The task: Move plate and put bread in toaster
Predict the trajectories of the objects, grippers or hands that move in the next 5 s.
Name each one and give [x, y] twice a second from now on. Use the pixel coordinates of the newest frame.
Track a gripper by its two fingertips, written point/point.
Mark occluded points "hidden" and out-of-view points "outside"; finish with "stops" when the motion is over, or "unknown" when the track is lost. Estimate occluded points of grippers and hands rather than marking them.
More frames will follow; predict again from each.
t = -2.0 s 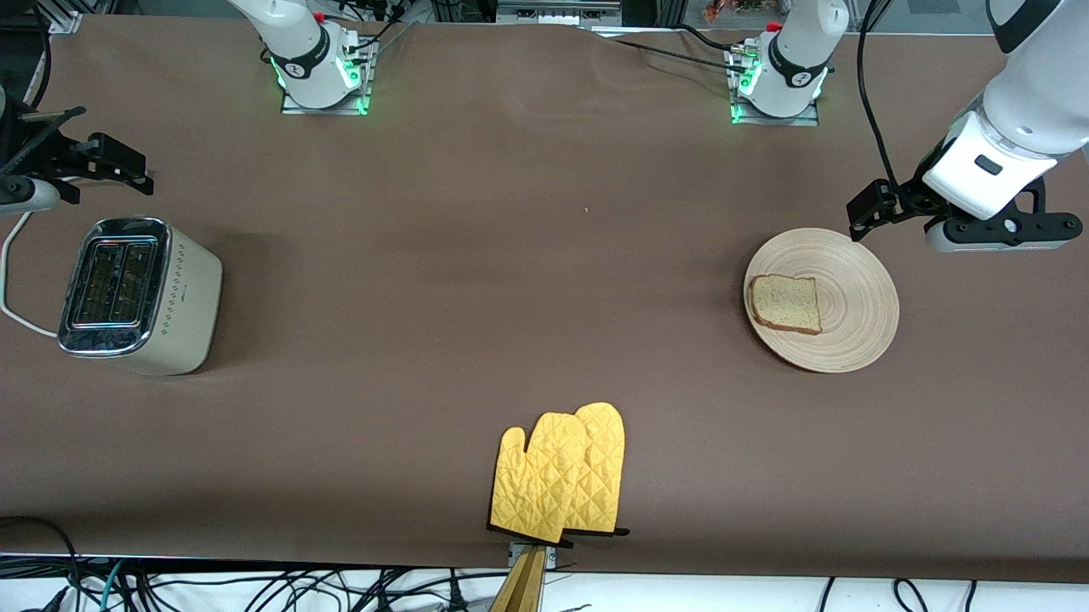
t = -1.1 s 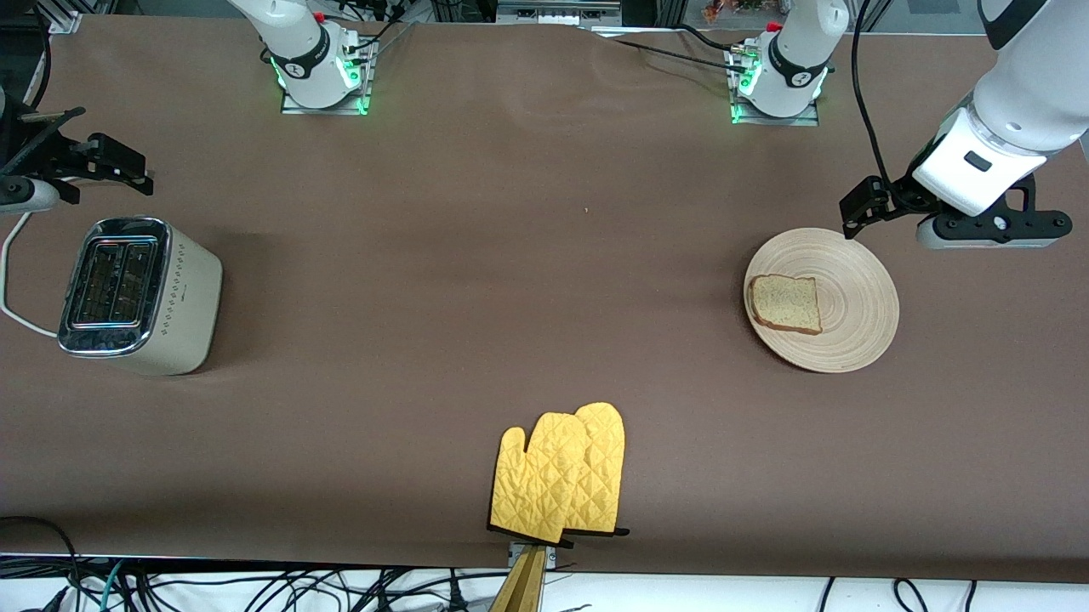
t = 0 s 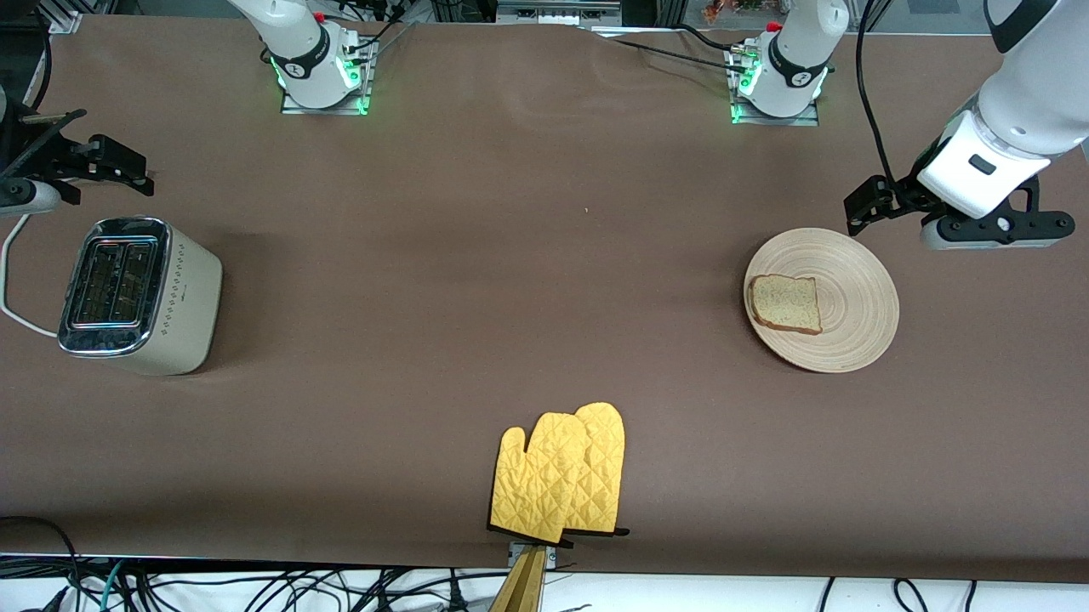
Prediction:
robot's left gripper: [852, 229]/[920, 227] [899, 236]/[966, 231] [956, 239]/[1015, 235] [961, 263]/[1003, 262] [947, 278]/[971, 283] [913, 284]/[923, 289] [886, 285]/[892, 290] [880, 287]/[884, 291] [870, 288]/[872, 292] stops

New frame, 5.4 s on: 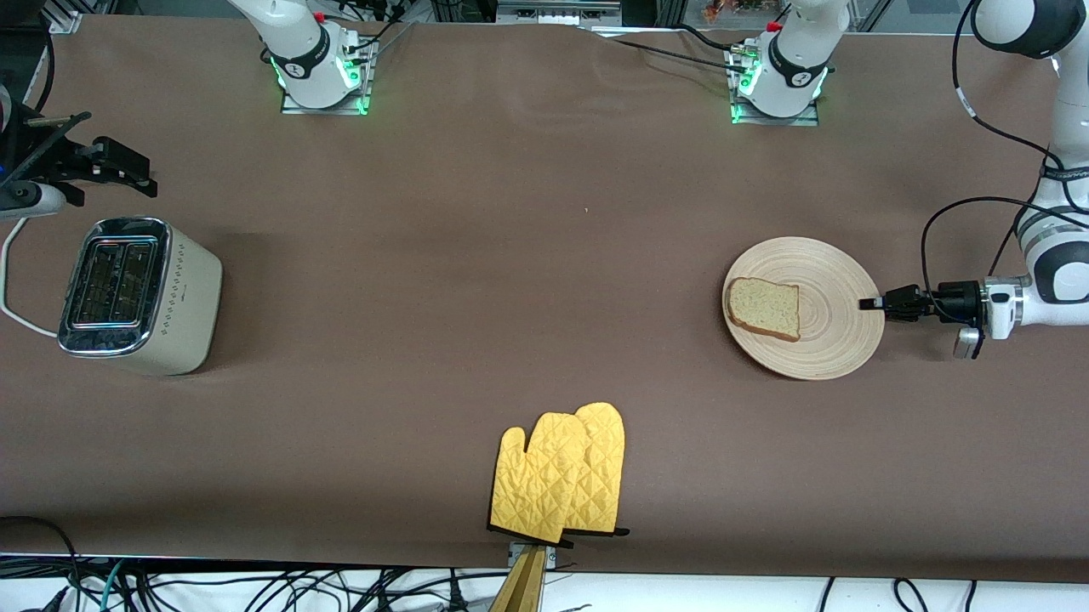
round wooden plate: [803, 308] [768, 316] [691, 326] [594, 335] [536, 335] stops
slice of bread: [764, 308] [729, 314] [653, 323] [556, 333] [500, 335] stops
robot's left gripper: [861, 305]/[862, 307] [841, 314]/[841, 316] [755, 329]/[755, 330] [647, 336]/[649, 337] [588, 327]/[590, 328] [605, 341]/[619, 346] [732, 360]/[747, 362] [851, 333]/[879, 340] [972, 285]/[1045, 299] [997, 249]/[1075, 253] [955, 218]/[1014, 210]
robot's right gripper: [85, 199]/[152, 191] [85, 199]/[152, 191] [85, 199]/[152, 191] [85, 199]/[152, 191] [88, 199]/[155, 191] [89, 200]/[156, 191] [89, 200]/[156, 192] [165, 214]/[225, 203] [326, 261]/[380, 260] [407, 309]/[450, 310] [449, 324]/[472, 324]

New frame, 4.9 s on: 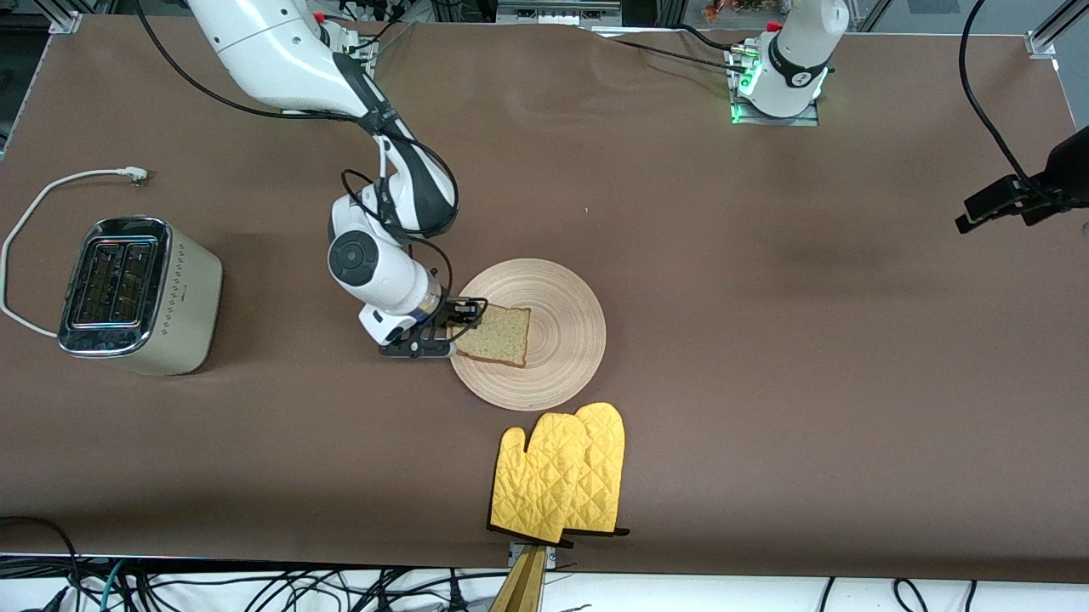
slice of bread: [492, 335] [499, 335] [490, 331] [375, 305] [190, 259] [116, 257] [116, 275] stops
robot's left gripper: [961, 227]/[1023, 219] [956, 208]/[1015, 199] [951, 208]/[1013, 197] [952, 207]/[1014, 196] [952, 207]/[1015, 196] [957, 208]/[1021, 196] stops
robot's right gripper: [442, 324]/[473, 324] [462, 325]/[464, 325] [459, 324]/[460, 324] [338, 287]/[340, 287] [127, 244]/[130, 244] [42, 248]/[45, 248] [40, 270]/[43, 270] [43, 280]/[46, 280] [21, 283]/[72, 281] [67, 259]/[143, 259] [99, 237]/[162, 233]

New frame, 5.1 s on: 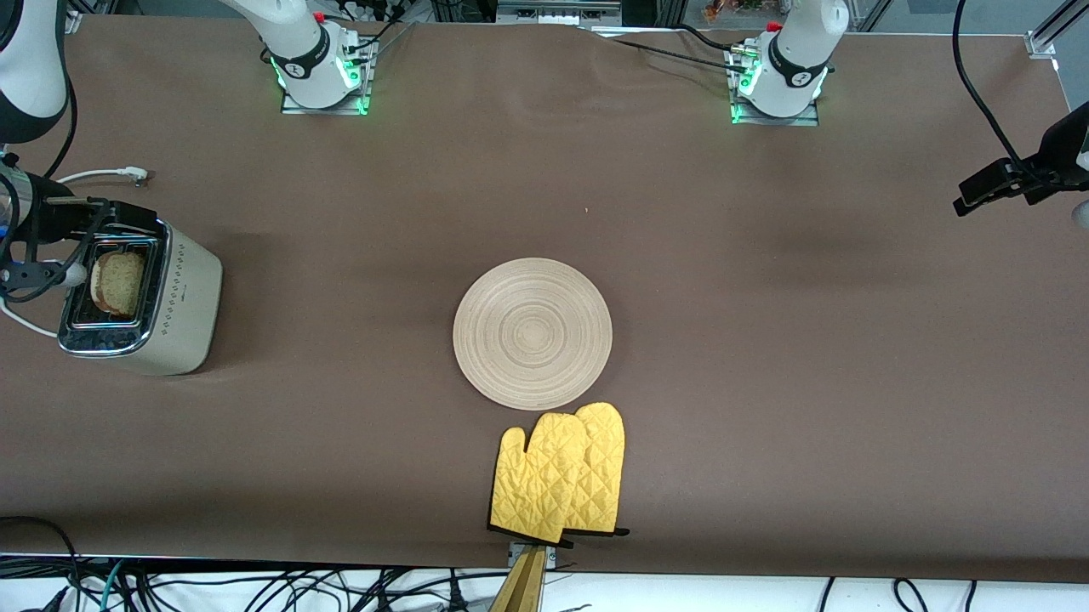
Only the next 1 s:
robot's right gripper: [95, 235]/[158, 231] [110, 226]/[174, 220] [102, 213]/[167, 213]

